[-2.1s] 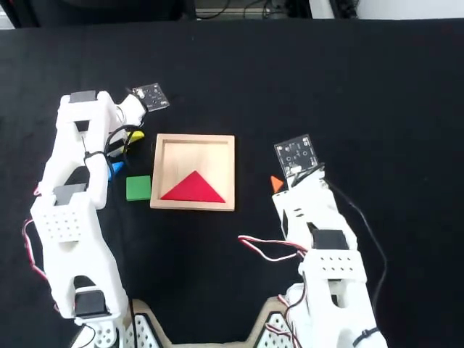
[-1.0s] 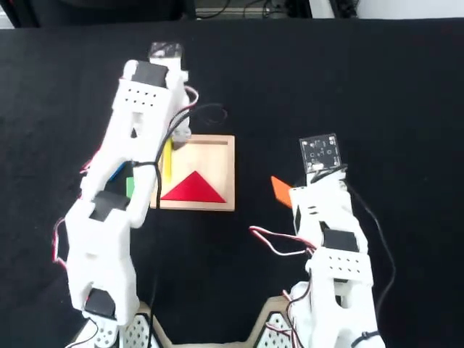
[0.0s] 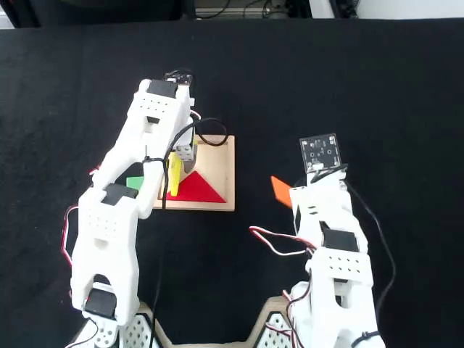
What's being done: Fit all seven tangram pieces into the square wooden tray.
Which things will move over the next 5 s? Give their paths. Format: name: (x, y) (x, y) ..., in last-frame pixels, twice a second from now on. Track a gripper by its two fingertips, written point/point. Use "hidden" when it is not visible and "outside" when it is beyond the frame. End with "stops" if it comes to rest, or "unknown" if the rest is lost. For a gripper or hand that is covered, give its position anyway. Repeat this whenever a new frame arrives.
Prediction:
left gripper: (162, 166)/(188, 171) (173, 156)/(201, 163) (184, 146)/(214, 154) (183, 150)/(211, 159) (172, 160)/(195, 167) (178, 160)/(202, 168) (178, 170)/(198, 178) (77, 150)/(97, 152) (34, 193)/(51, 188) (52, 229)/(69, 223) (65, 238)/(82, 233)
right gripper: (307, 222)/(320, 220) (306, 222)/(319, 220) (305, 222)/(318, 220) (304, 222)/(318, 220) (304, 222)/(318, 220) (304, 222)/(318, 220) (304, 222)/(318, 220) (304, 222)/(318, 220) (310, 220)/(323, 218) (304, 214)/(319, 209) (286, 208)/(304, 196)

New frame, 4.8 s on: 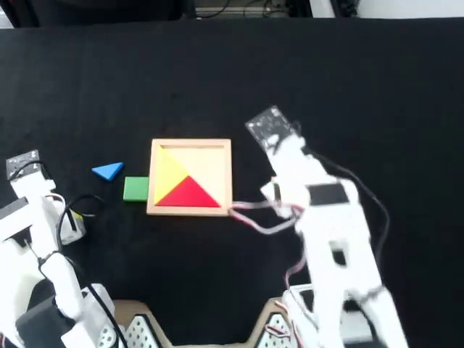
orange parallelogram: hidden hidden (287, 195) hidden (291, 195) (284, 185) (275, 173) (249, 177) (223, 180) (218, 179) (218, 178)
left gripper: (59, 240)/(76, 233) (74, 236)/(91, 233) (84, 234)/(101, 233) (85, 236)/(102, 235) (85, 236)/(102, 235) stops
right gripper: (285, 210)/(303, 199) (288, 206)/(306, 192) (290, 203)/(308, 187) (285, 205)/(304, 188) (283, 203)/(300, 189) (274, 188)/(291, 177) (264, 171)/(281, 162) (238, 174)/(255, 166) (211, 178)/(229, 170) (206, 178)/(224, 170) (207, 178)/(225, 169)

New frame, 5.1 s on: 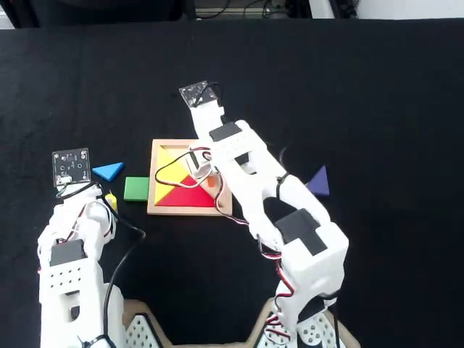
orange parallelogram: (218, 178) (218, 178) (226, 171) (225, 172) (217, 182) stops
right gripper: (207, 178)/(225, 169) (207, 178)/(225, 168) (217, 165)/(236, 157) (215, 166)/(233, 157) (206, 176)/(224, 167) (202, 180)/(221, 170) (203, 176)/(222, 166) (204, 171)/(223, 161) (205, 165)/(223, 156) (203, 168)/(220, 158) (199, 176)/(215, 165)

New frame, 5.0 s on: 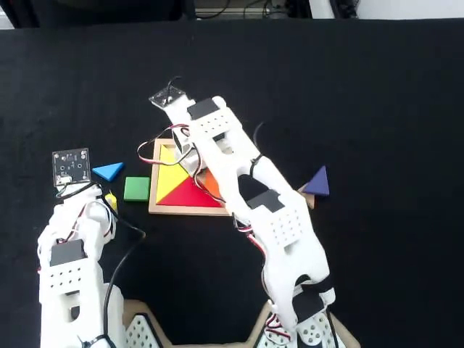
purple medium triangle: (319, 183) (319, 183) (319, 183) (319, 183) (319, 183) (319, 183) hidden hidden (319, 178) (321, 175) (321, 168)
right gripper: (199, 176)/(215, 165) (207, 178)/(223, 168) (233, 138)/(251, 131) (318, 157)/(336, 155) (350, 212)/(367, 212) (334, 213)/(354, 213) (311, 203)/(331, 197) (313, 193)/(333, 187) (326, 183)/(345, 180) (337, 186)/(354, 186) (335, 177)/(353, 177)

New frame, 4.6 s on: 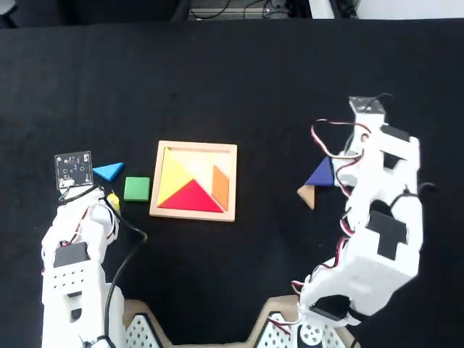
purple medium triangle: (322, 175) (321, 166) (320, 158) (319, 152) (319, 153) (320, 153) (319, 153) (317, 152) (317, 151) (316, 152) (312, 154)
right gripper: (339, 188)/(356, 188) (334, 174)/(352, 174) (330, 160)/(348, 161) (326, 149)/(344, 150) (323, 150)/(341, 150) (320, 150)/(338, 151) (314, 155)/(331, 156) (310, 152)/(328, 152) stops

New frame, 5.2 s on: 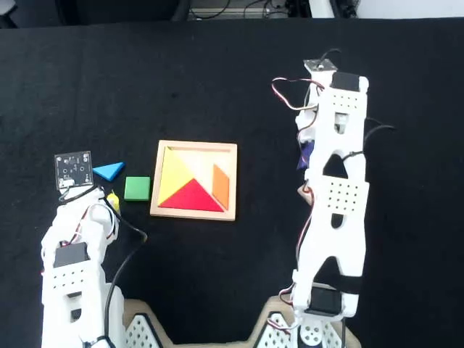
purple medium triangle: (310, 156) (308, 154) (309, 159) (309, 161) (309, 161) (308, 160) (308, 159) (306, 161) (304, 164) (304, 167) (307, 172)
right gripper: (310, 150)/(328, 147) (311, 141)/(329, 138) (307, 156)/(325, 153) (305, 162)/(323, 159) (300, 159)/(318, 155) (291, 153)/(310, 148) (287, 149)/(306, 143) (292, 152)/(312, 147) (282, 153)/(301, 146) (282, 156)/(302, 150) (300, 171)/(320, 167)

